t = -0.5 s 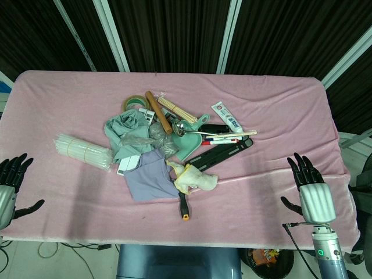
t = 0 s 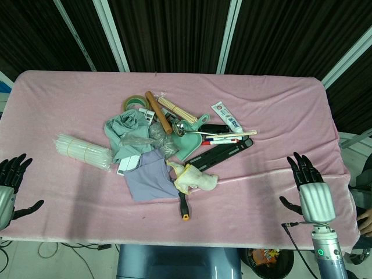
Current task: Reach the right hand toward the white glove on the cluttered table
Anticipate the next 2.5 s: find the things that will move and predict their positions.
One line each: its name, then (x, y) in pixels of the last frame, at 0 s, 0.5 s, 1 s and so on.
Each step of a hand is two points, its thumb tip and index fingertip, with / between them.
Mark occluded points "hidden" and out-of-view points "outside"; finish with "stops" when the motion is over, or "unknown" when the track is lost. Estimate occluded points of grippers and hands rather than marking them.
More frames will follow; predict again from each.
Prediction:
white glove with yellow cuff: (193, 178) (193, 178) (193, 178) (192, 177) (189, 175) (187, 173)
right robot hand: (280, 197)/(288, 157) (244, 205)/(247, 162) (194, 205)/(189, 164) (186, 190)/(182, 162) (180, 180)/(177, 166) (177, 176)/(174, 162)

